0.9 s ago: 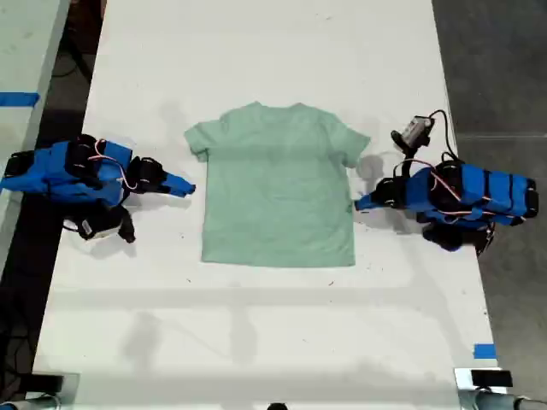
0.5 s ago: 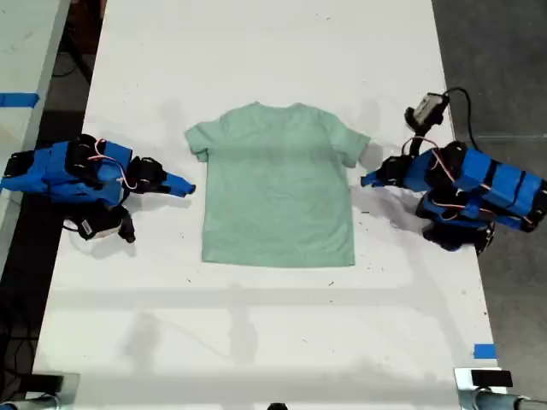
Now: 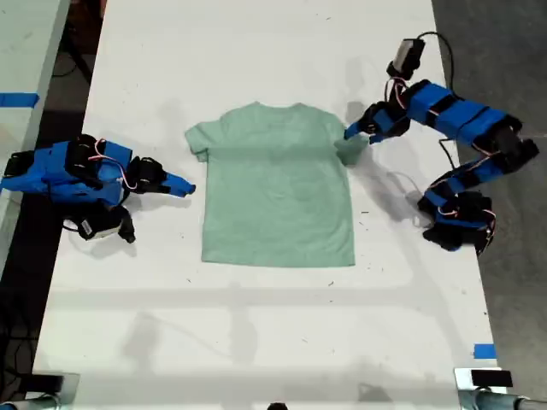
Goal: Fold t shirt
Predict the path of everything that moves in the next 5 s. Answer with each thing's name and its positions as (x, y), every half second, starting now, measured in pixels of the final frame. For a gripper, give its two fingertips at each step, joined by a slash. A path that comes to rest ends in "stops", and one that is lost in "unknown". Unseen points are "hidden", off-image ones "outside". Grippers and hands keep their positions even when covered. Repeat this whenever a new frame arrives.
robot's right gripper: (371, 134)/(388, 140) (348, 125)/(349, 125) (318, 130)/(331, 130) (354, 186)/(355, 186) (357, 196)/(358, 196) stops

